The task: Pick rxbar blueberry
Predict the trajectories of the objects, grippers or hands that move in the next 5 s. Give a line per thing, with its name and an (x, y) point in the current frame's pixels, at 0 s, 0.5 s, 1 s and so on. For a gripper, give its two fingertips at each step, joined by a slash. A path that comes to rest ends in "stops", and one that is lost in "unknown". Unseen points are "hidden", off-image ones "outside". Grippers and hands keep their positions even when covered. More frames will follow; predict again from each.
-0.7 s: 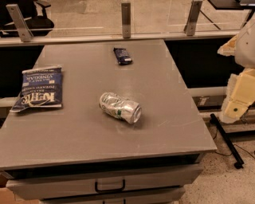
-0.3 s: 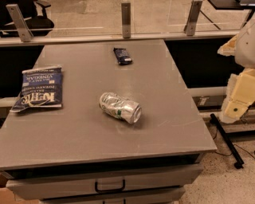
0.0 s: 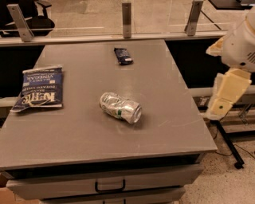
robot gripper with yellow fingers: (212, 117)/(207, 52) (167, 101)/(169, 42) (129, 80)/(143, 23) (125, 78)/(141, 24) (115, 72)/(133, 26) (102, 66)/(122, 30) (94, 62)/(113, 36) (98, 62)/(118, 40) (102, 63)/(121, 43) (107, 63)/(123, 46) (113, 60)/(123, 48)

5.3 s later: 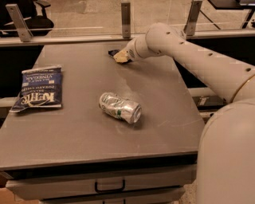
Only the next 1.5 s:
small dark blue snack bar: (120, 56) (113, 57) (106, 47) (102, 38)
robot gripper with yellow fingers: (116, 59)/(119, 52) (110, 59)/(113, 53) (104, 48)/(107, 43) (100, 38)/(103, 33)

